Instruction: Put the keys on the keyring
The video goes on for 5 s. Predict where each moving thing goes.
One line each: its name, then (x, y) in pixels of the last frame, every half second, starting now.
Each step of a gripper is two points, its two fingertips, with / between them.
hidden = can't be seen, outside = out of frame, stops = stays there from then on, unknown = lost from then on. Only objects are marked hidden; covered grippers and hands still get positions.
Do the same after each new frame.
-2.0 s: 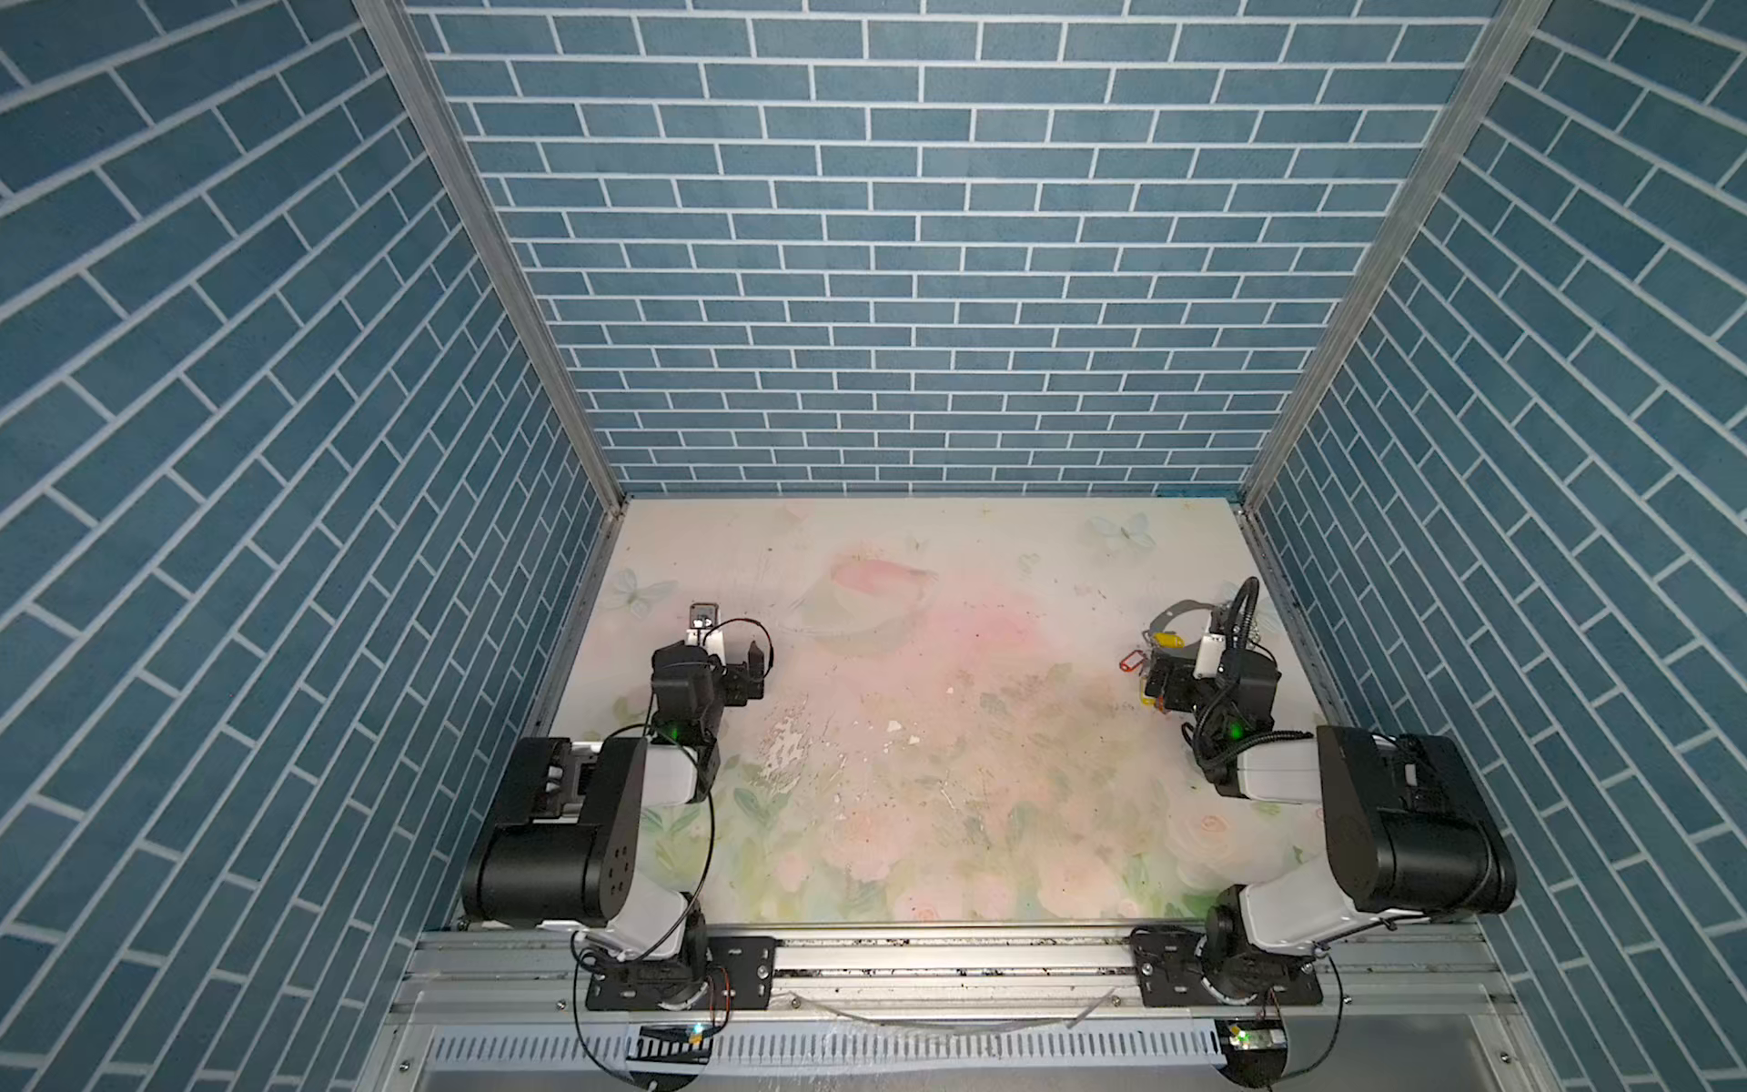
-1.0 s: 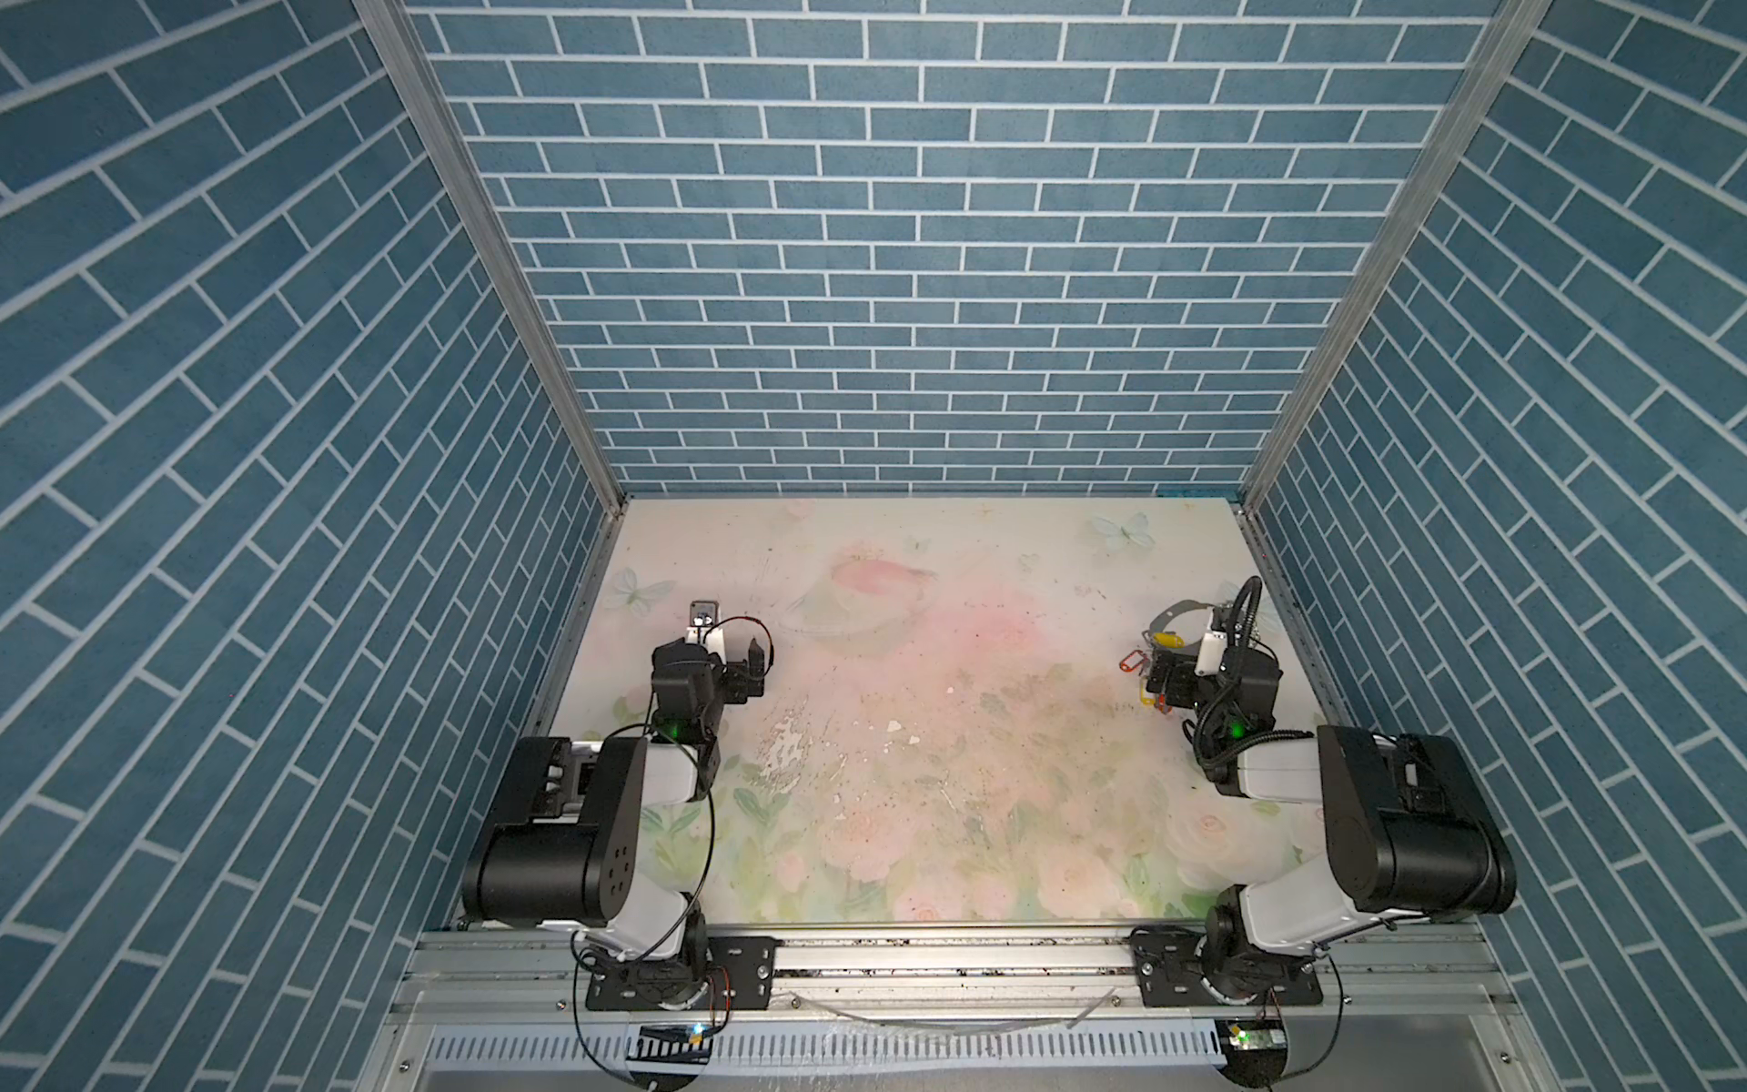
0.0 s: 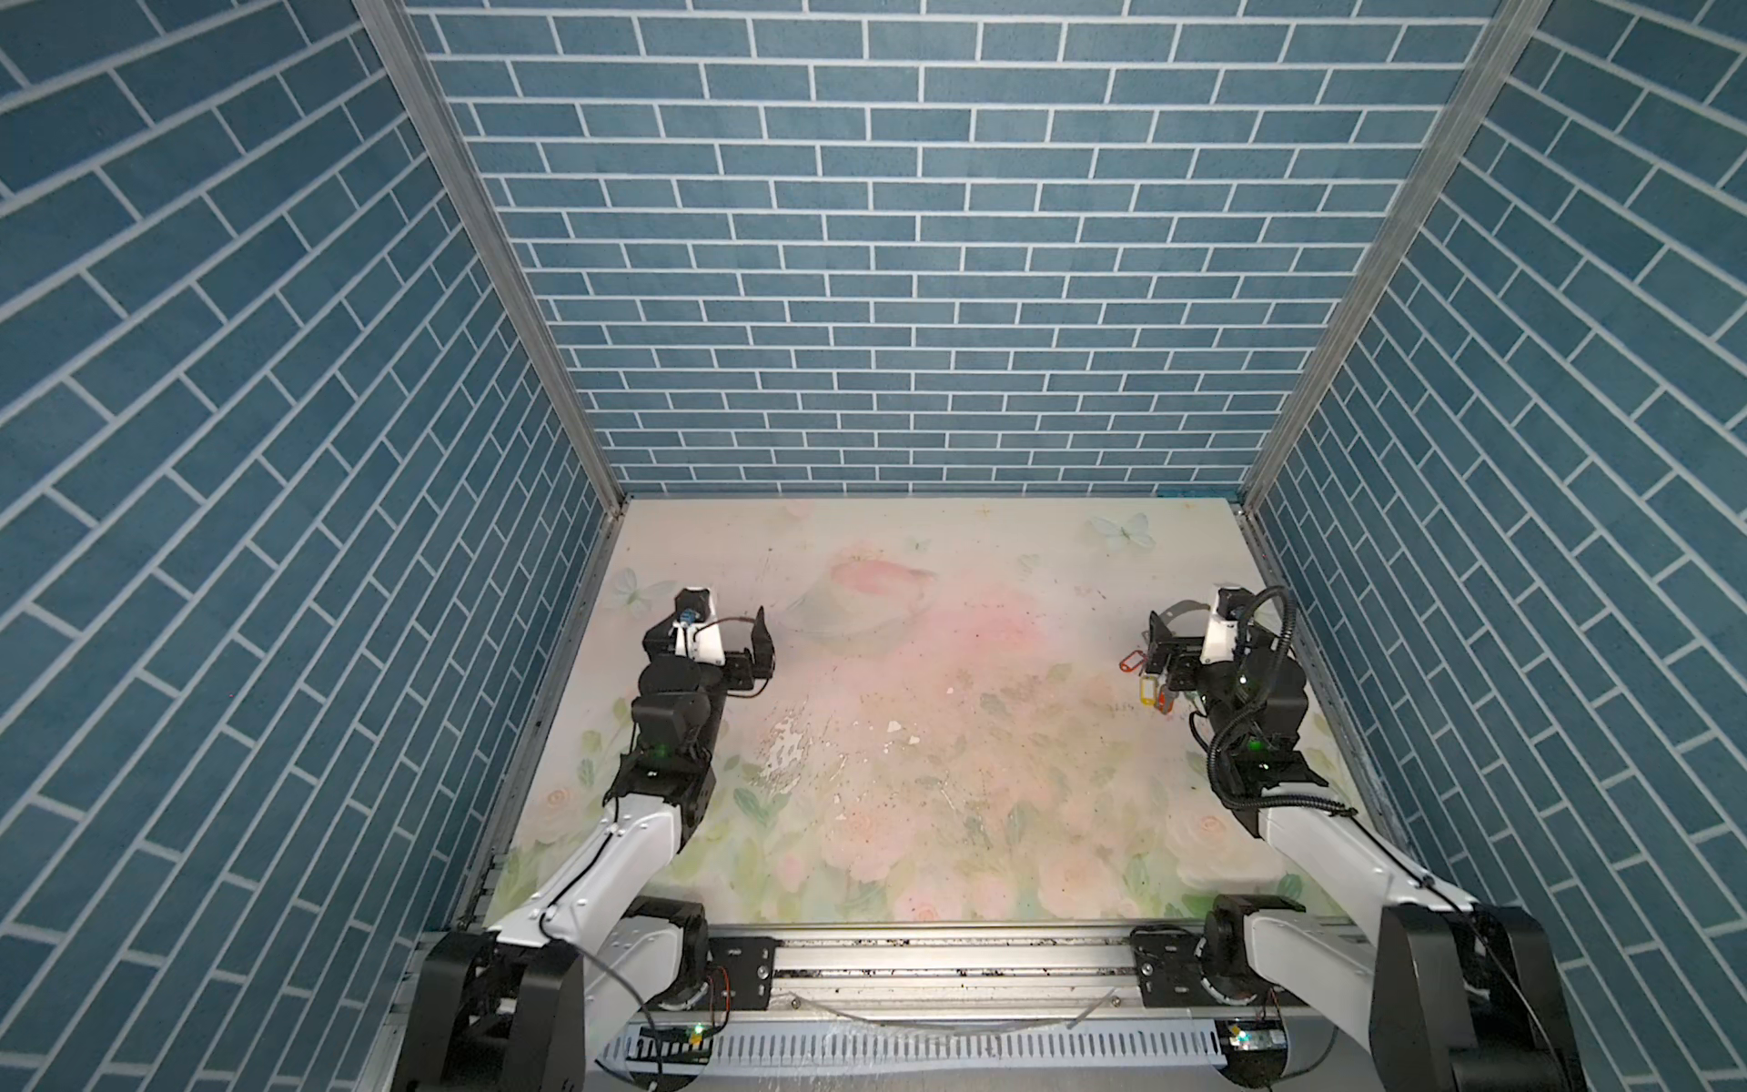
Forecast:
large metal keyring with tagged keys: (1185, 644) (1185, 644) (1184, 644) (1179, 643) (1174, 642) (1064, 642) (957, 673) (937, 699) (947, 699) (966, 702) (991, 718)
robot's left gripper: (687, 608)/(760, 610) (677, 662)/(740, 634) (773, 668)/(832, 662) (775, 661)/(834, 659) (764, 656)/(825, 653) (729, 655)/(795, 647) (670, 668)/(742, 647) (819, 635)/(872, 635) (872, 648)/(916, 649) (898, 682)/(940, 688) (918, 730)/(961, 742)
robot's right gripper: (1157, 615)/(1228, 615) (1208, 606)/(1278, 636) (1165, 602)/(1225, 630) (1147, 588)/(1198, 618) (1102, 587)/(1152, 616) (978, 616)/(1031, 630) (909, 719)/(967, 712) (982, 679)/(1041, 680) (988, 676)/(1045, 675) (1021, 681)/(1079, 680) (1019, 651)/(1056, 653)

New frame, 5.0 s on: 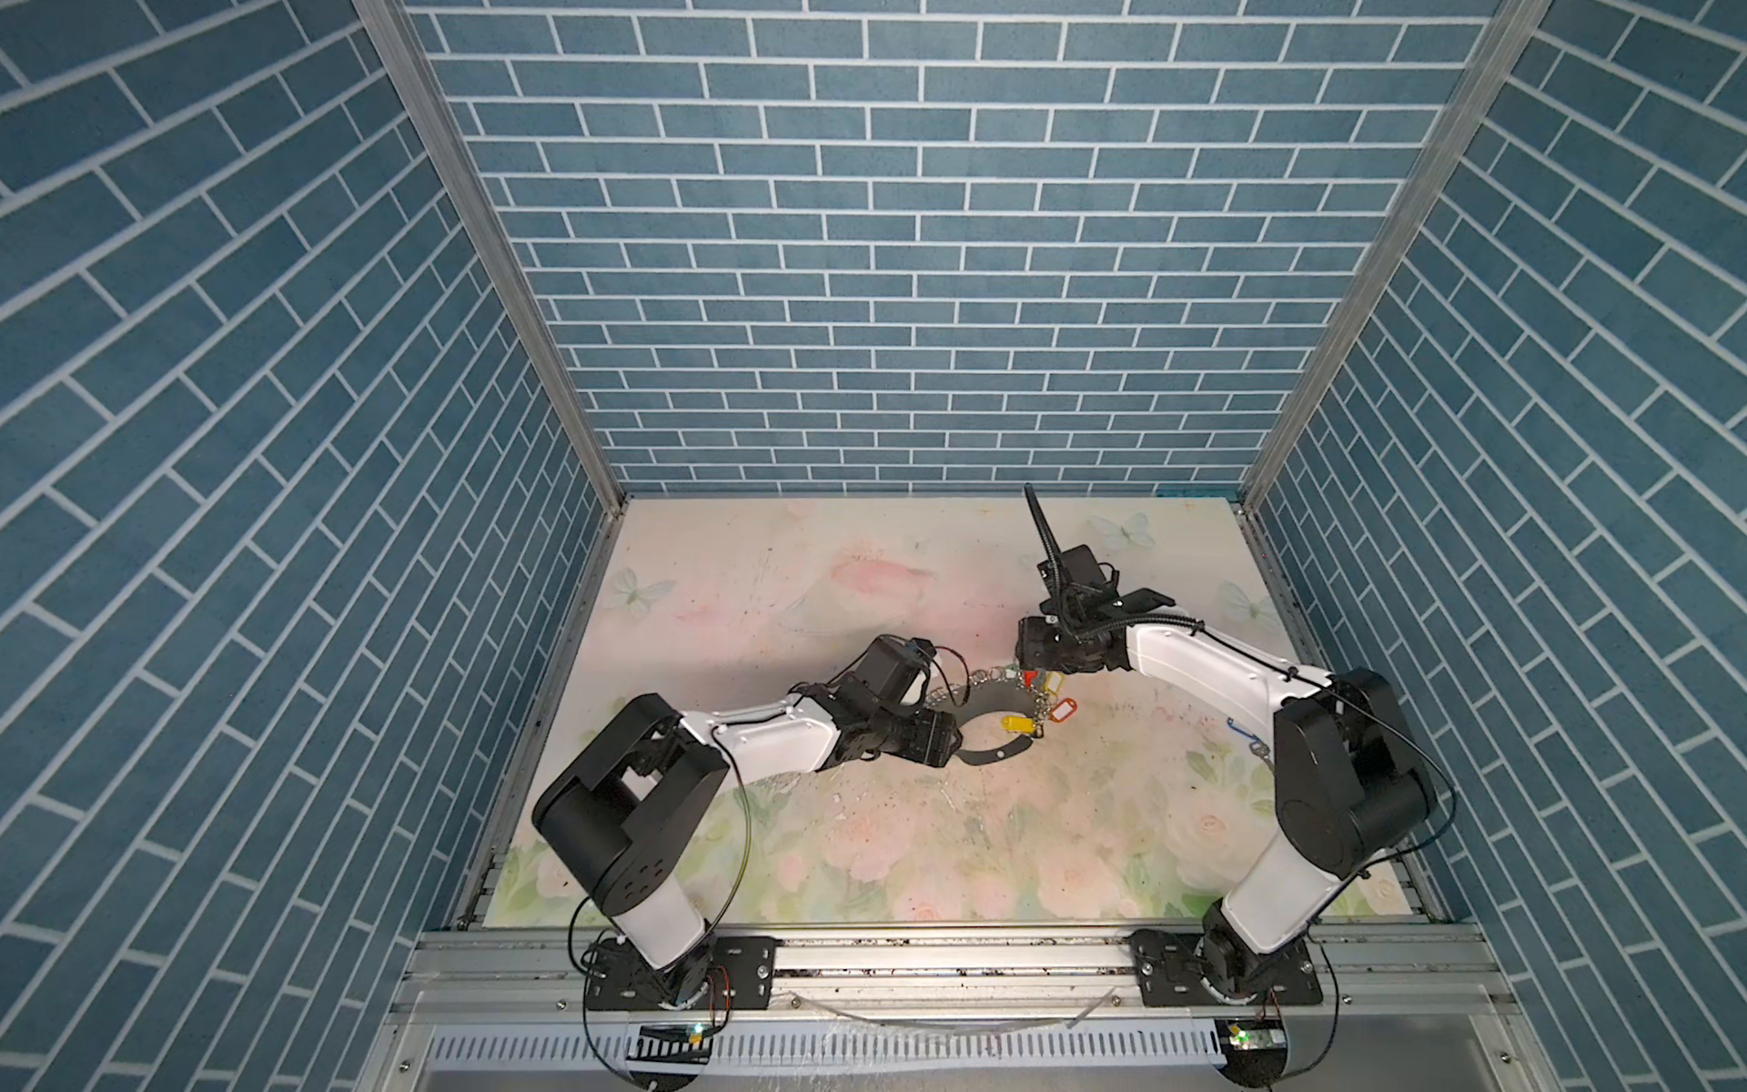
robot's left gripper: (918, 730)/(961, 742) (897, 698)/(941, 705) (897, 702)/(942, 710) stops
robot's right gripper: (1019, 651)/(1056, 653) (987, 659)/(1010, 662) (990, 665)/(1017, 667) (987, 670)/(1011, 672) (996, 672)/(1023, 673) (996, 676)/(1025, 676) (999, 674)/(1019, 674) (1007, 670)/(1018, 671) stops

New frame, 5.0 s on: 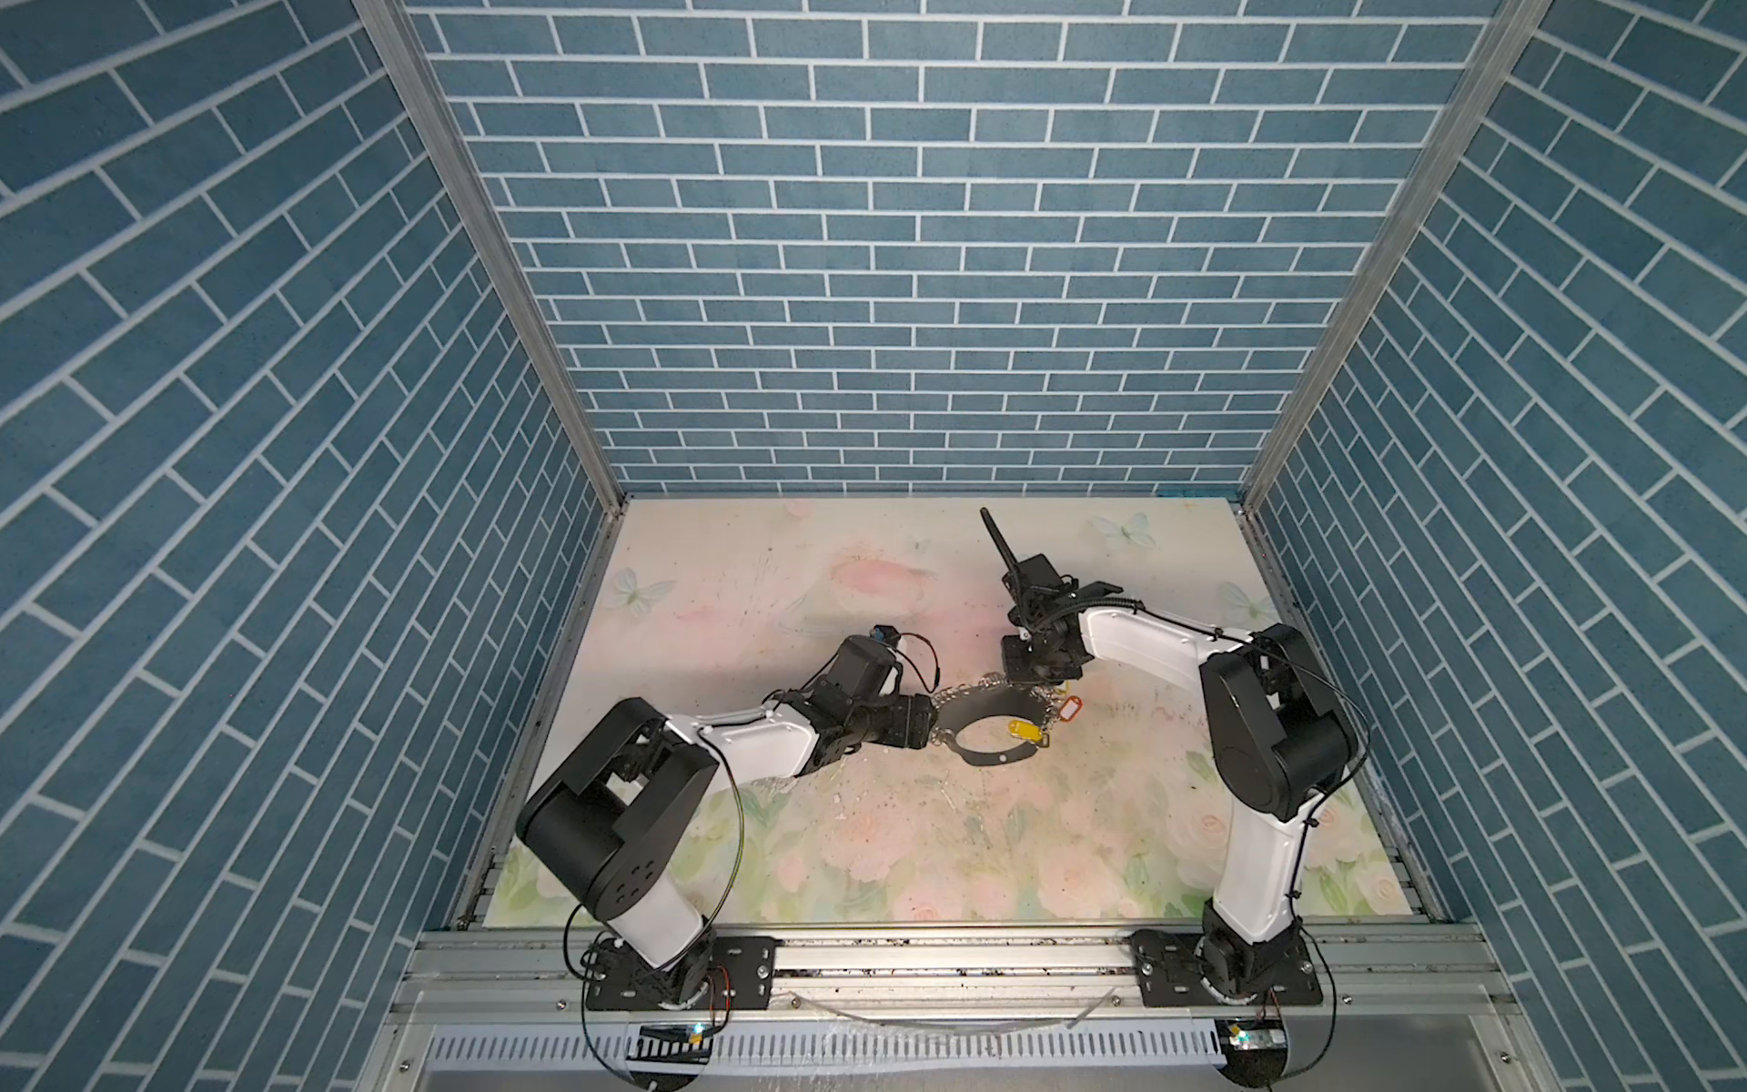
large metal keyring with tagged keys: (994, 721) (994, 721) (996, 721) (996, 721) (997, 718) (1001, 695) (995, 678) (981, 714) (972, 739) (966, 741) (958, 752)
robot's left gripper: (887, 708)/(935, 716) (886, 707)/(934, 715) (885, 705)/(933, 714) (885, 706)/(933, 714) (883, 705)/(932, 714) (862, 687)/(913, 700) (880, 639)/(923, 668) (921, 643)/(948, 677) (953, 686)/(961, 705) (961, 703)/(966, 724) (961, 711)/(965, 728)
robot's right gripper: (1018, 677)/(1028, 676) (1008, 675)/(1024, 673) (1017, 679)/(1029, 678) (1023, 679)/(1033, 677) (1026, 679)/(1029, 678) (1030, 644)/(1031, 644) (1018, 634)/(1019, 634) (1001, 666)/(1001, 666) (987, 685)/(987, 685) (979, 694)/(979, 693) (973, 699)/(973, 698)

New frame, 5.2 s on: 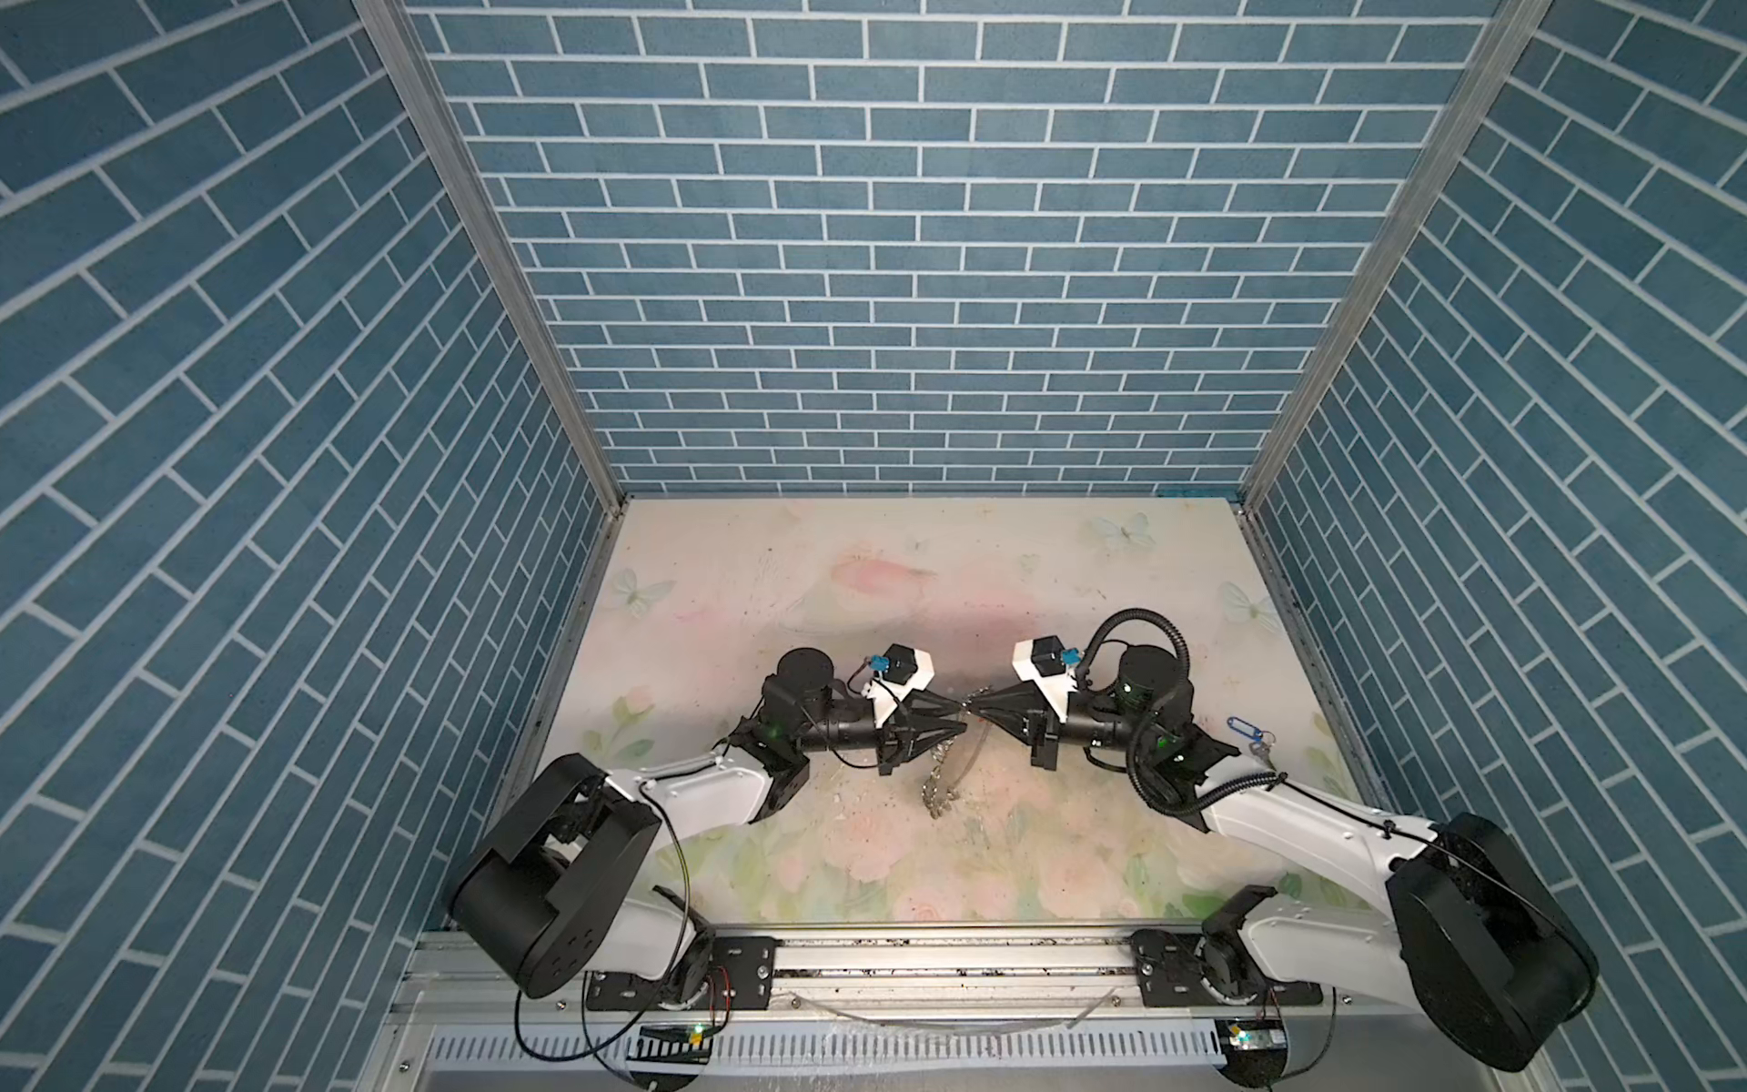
robot's right gripper: (971, 703)/(971, 703) (968, 710)/(968, 710) (964, 714)/(964, 714) (963, 715)/(963, 715) (976, 725)/(979, 712) (964, 739)/(965, 728) (957, 736)/(959, 727) (958, 741)/(958, 740) (976, 715)/(976, 714) stops

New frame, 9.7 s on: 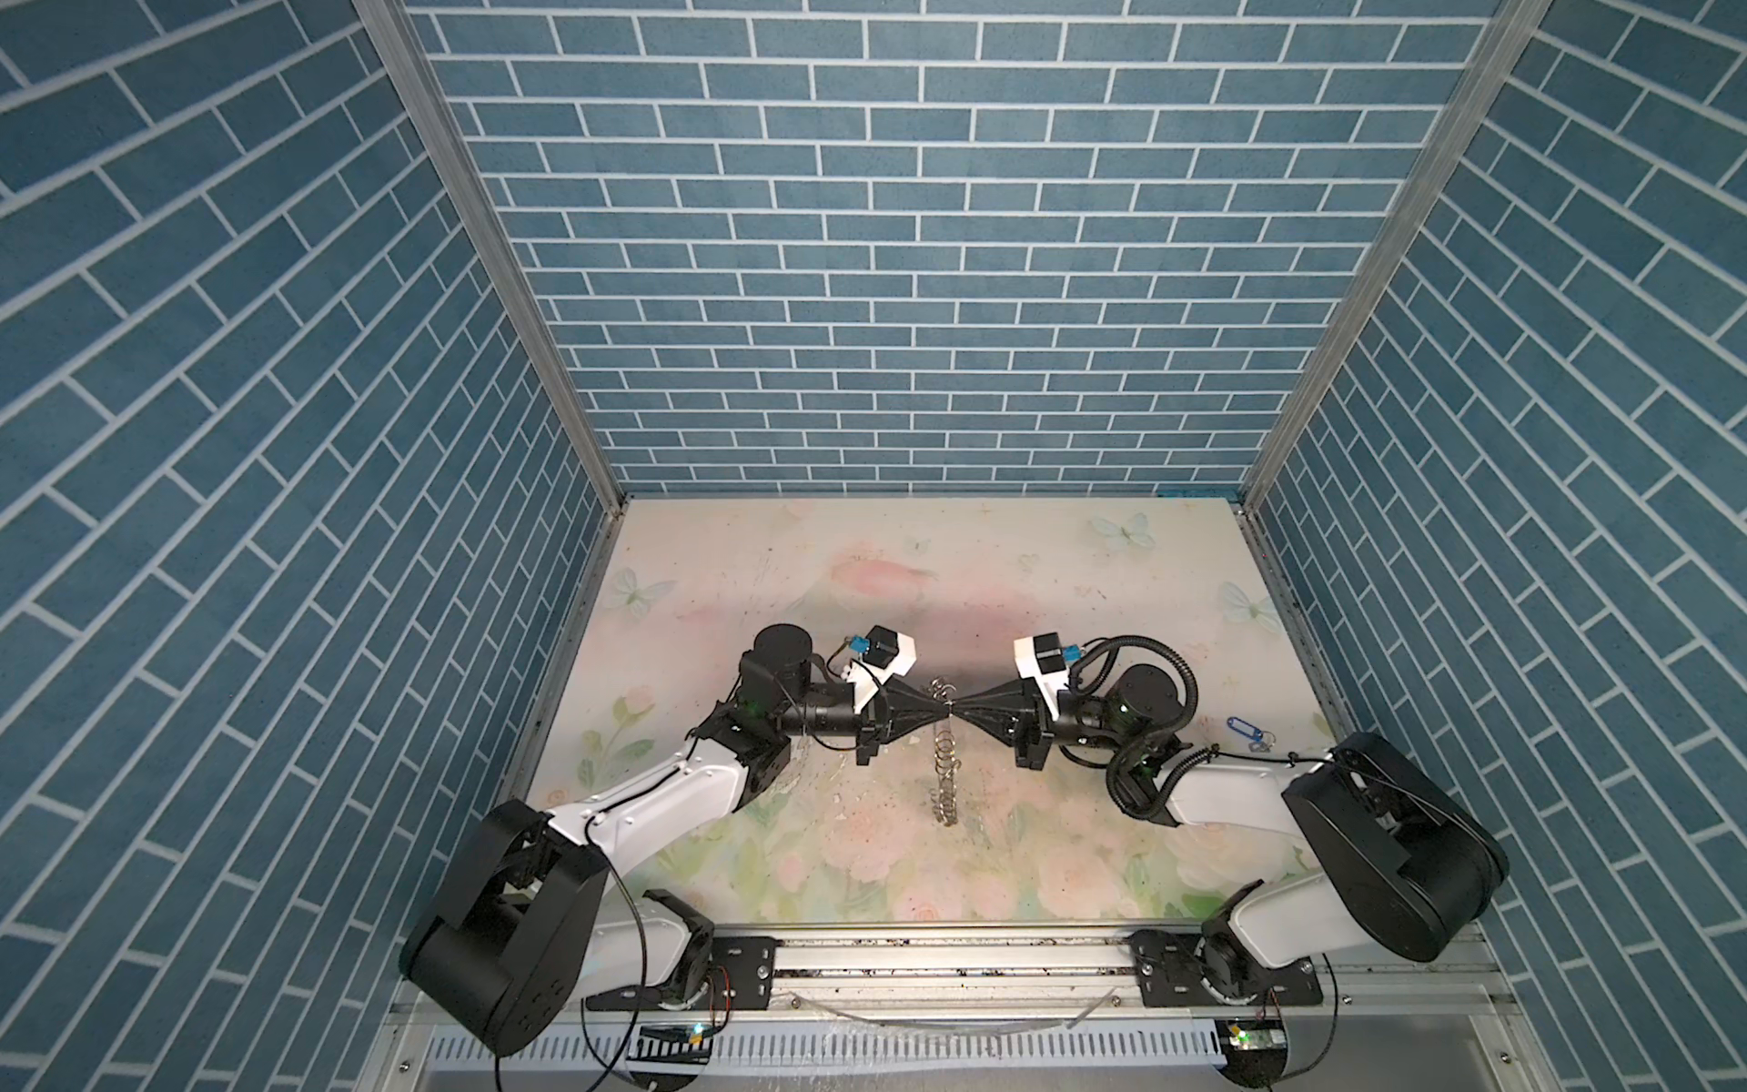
large metal keyring with tagged keys: (944, 753) (964, 756) (952, 790) (947, 784) (944, 792) (958, 762) (958, 753) (951, 756) (944, 763) (952, 777) (950, 775)
robot's left gripper: (948, 711)/(948, 712) (955, 710)/(956, 711) (949, 743)/(949, 743) (948, 747)/(948, 748) (948, 746)/(949, 748) (937, 713)/(940, 724) stops
robot's right gripper: (953, 706)/(953, 706) (959, 715)/(961, 700) (964, 738)/(965, 727) (957, 753)/(957, 743) (954, 747)/(954, 747) (961, 719)/(961, 719) (959, 708)/(959, 708) (957, 711)/(957, 711) stops

